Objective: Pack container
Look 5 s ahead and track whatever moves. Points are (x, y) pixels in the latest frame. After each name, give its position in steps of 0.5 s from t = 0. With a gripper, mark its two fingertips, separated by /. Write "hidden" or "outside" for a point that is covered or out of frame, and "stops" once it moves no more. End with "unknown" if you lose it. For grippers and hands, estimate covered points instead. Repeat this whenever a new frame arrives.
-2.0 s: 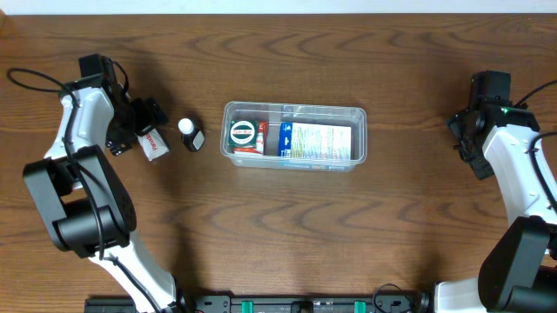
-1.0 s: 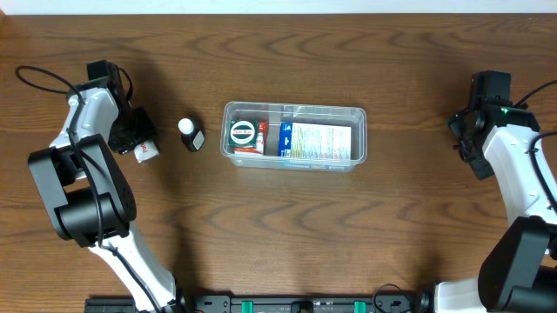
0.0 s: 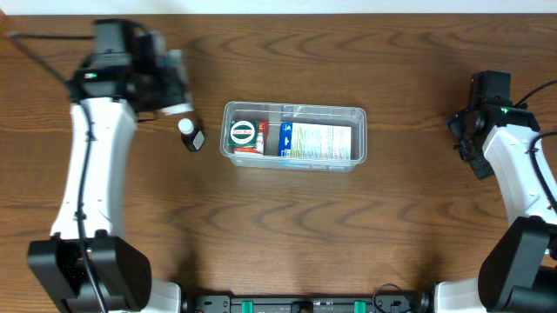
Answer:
white Panadol box: (174, 84) (285, 100) (315, 115) (323, 130) (324, 141) (323, 149) (321, 149) (318, 148) stops
left gripper: (159, 90)/(185, 85) (270, 95)/(287, 113) (303, 107)/(316, 128) (314, 121)/(323, 141) (317, 130)/(322, 150) (317, 136)/(320, 155) (314, 131)/(319, 153) (311, 123)/(318, 149) (276, 119)/(289, 137) (223, 118)/(244, 120) (178, 119)/(209, 114)

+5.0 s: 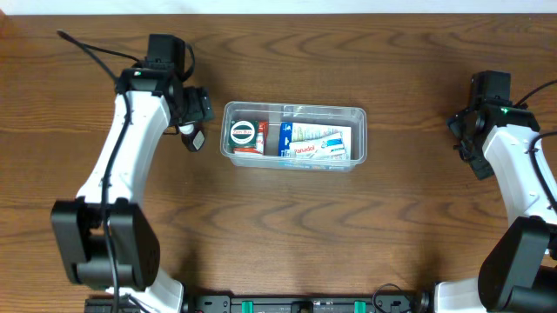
small dark bottle with white cap: (191, 135) (191, 135) (191, 135) (191, 135) (194, 136) (197, 137) (192, 125) (187, 110) (232, 113) (265, 123) (266, 130)
left gripper: (178, 119)/(209, 114) (177, 124)/(209, 120) (178, 127)/(211, 126) (178, 129)/(213, 129) (183, 130)/(209, 130) (188, 131)/(205, 131) (185, 118)/(196, 126) (181, 102)/(184, 120) (228, 101)/(223, 121) (262, 112)/(256, 129) (263, 121)/(259, 135)

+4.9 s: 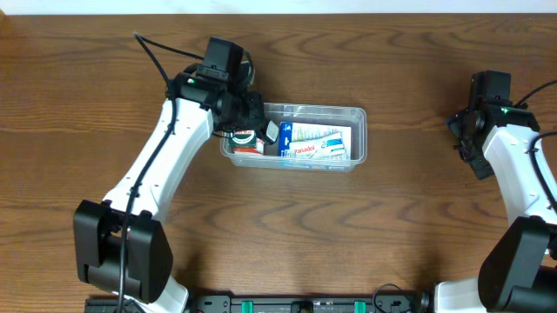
left gripper: (264, 120)/(257, 135) (263, 128)/(270, 134) (262, 133)/(278, 133) (263, 134)/(279, 134) (262, 136)/(280, 135) (261, 136)/(282, 135) (259, 138)/(280, 138) (256, 140)/(277, 142) (234, 166)/(255, 170) (214, 202)/(235, 205) (193, 214)/(219, 214)

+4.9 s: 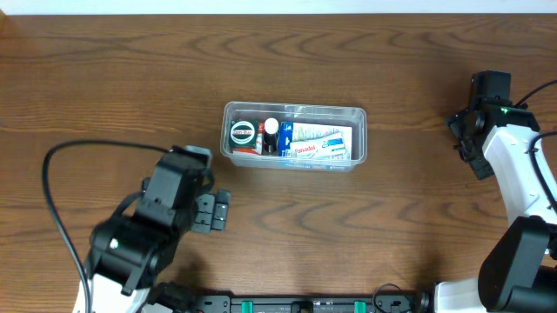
left gripper: (202, 217)/(223, 218) (158, 198)/(202, 198) (144, 190)/(194, 187) (143, 177)/(192, 170) (132, 182)/(181, 173) (137, 185)/(184, 177) stops
right gripper: (452, 124)/(480, 174) (452, 124)/(480, 174) (452, 124)/(480, 174) (452, 124)/(480, 174) (452, 124)/(480, 174) (452, 124)/(480, 174) (452, 124)/(480, 174) (452, 124)/(480, 174) (451, 117)/(490, 160) (429, 139)/(477, 154) (418, 153)/(469, 158)

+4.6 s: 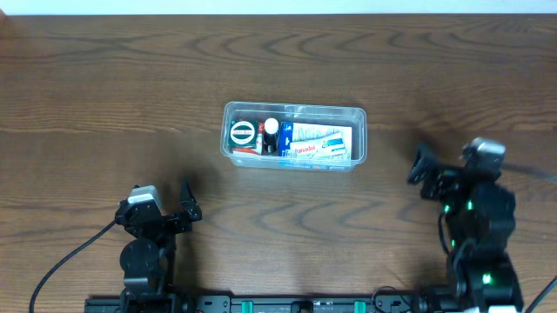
right gripper: (423, 144)/(473, 153) (416, 155)/(468, 160) (410, 165)/(462, 166) (405, 173)/(457, 171) stops

